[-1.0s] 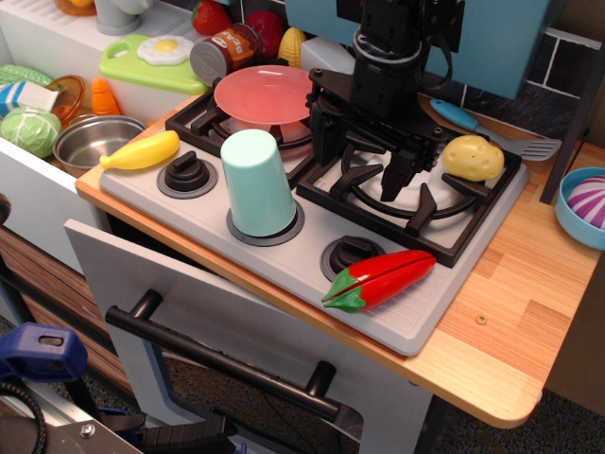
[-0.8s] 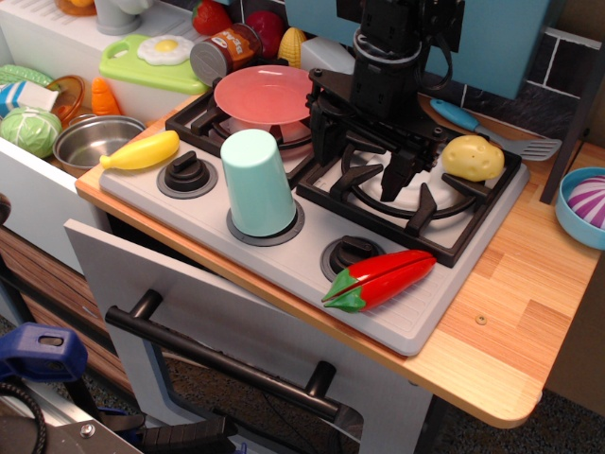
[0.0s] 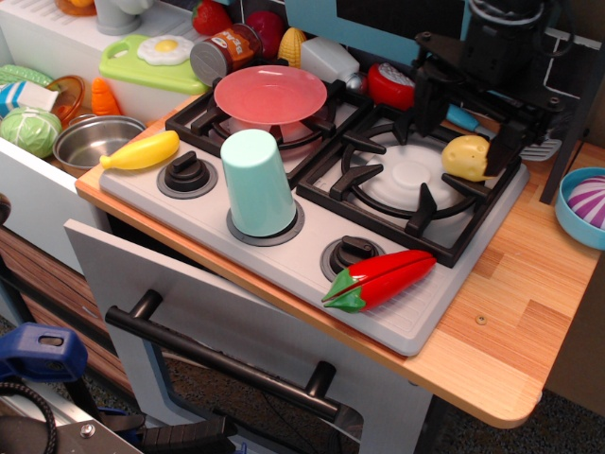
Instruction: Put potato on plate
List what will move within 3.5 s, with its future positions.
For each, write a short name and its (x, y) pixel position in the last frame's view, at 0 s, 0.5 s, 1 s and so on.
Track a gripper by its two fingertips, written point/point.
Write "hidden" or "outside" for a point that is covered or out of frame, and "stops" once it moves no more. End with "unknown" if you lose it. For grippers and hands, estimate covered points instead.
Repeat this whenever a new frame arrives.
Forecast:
yellow toy potato: (473, 158) (473, 158) (473, 158) (470, 157) (458, 154) (403, 129) (287, 42) (275, 58)
black robot gripper: (423, 135)/(491, 176) (460, 127)/(521, 166) (455, 124)/(510, 165) (448, 141)/(499, 179) (439, 146)/(484, 182) (384, 126)/(425, 160) (279, 44)/(310, 78) (269, 60)/(296, 93)

